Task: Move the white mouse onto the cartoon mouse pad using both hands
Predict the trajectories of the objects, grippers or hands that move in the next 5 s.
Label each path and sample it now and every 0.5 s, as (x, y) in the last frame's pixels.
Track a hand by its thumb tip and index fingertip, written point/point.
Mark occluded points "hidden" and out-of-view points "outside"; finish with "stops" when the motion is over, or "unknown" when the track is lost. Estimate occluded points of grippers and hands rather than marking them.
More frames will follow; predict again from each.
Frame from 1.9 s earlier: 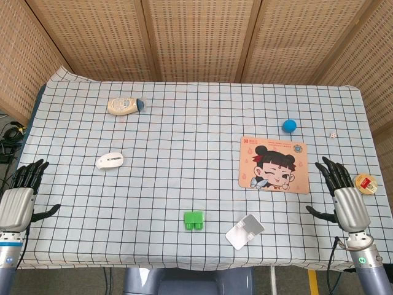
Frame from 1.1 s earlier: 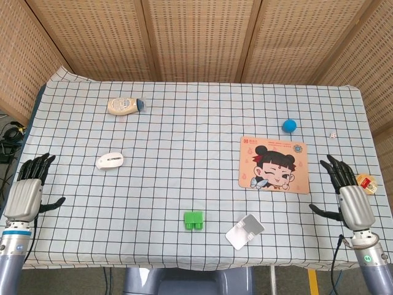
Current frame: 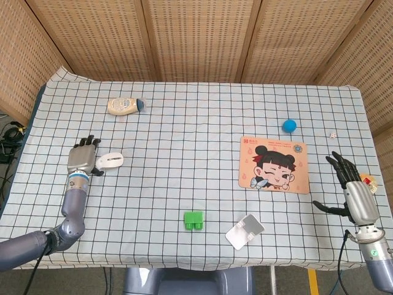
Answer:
white computer mouse: (110, 161) (110, 161) (113, 161) (130, 156) (171, 151) (199, 159) (203, 165) stops
left robot hand: (103, 173)/(100, 140) (111, 175)/(109, 149) (112, 172)/(112, 150) (128, 166)/(130, 146) (167, 161)/(172, 140) (190, 168)/(197, 143) (175, 169)/(182, 138) (127, 179)/(128, 143) (78, 191)/(72, 153) (71, 190)/(62, 151) (70, 189)/(61, 151)
right robot hand: (313, 202)/(326, 157) (316, 200)/(330, 155) (317, 200)/(332, 154) (320, 199)/(336, 153) (324, 196)/(344, 151) (327, 195)/(347, 149) (327, 194)/(347, 149) (323, 195)/(341, 150) (300, 193)/(310, 150) (240, 187)/(231, 150) (213, 183)/(198, 150)

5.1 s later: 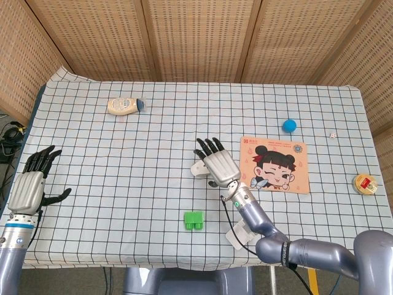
white computer mouse: (204, 167) (204, 167) (204, 167) (204, 167) (208, 167) (224, 160) (253, 161) (260, 163) (267, 162) stops
left robot hand: (71, 189)/(61, 151) (70, 189)/(61, 151) (69, 188)/(61, 150) (70, 188)/(61, 151) (71, 188)/(63, 151) (72, 189)/(64, 152) (75, 191)/(68, 154) (77, 192)/(70, 155) stops
right robot hand: (209, 183)/(194, 151) (210, 184)/(195, 154) (209, 182)/(195, 154) (208, 178)/(196, 152) (211, 177)/(200, 155) (227, 170)/(215, 147) (258, 171)/(241, 151) (265, 172)/(246, 156) (268, 173)/(252, 159) (268, 174)/(252, 157) (265, 176)/(244, 147)

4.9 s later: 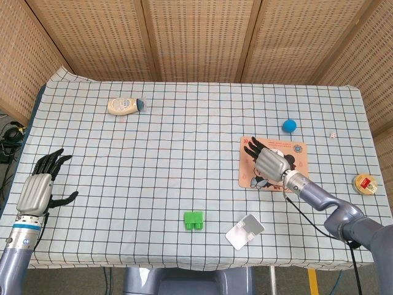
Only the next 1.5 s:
right robot hand: (265, 176)/(244, 147) (265, 178)/(247, 146) (265, 179)/(247, 141) (285, 176)/(274, 136)

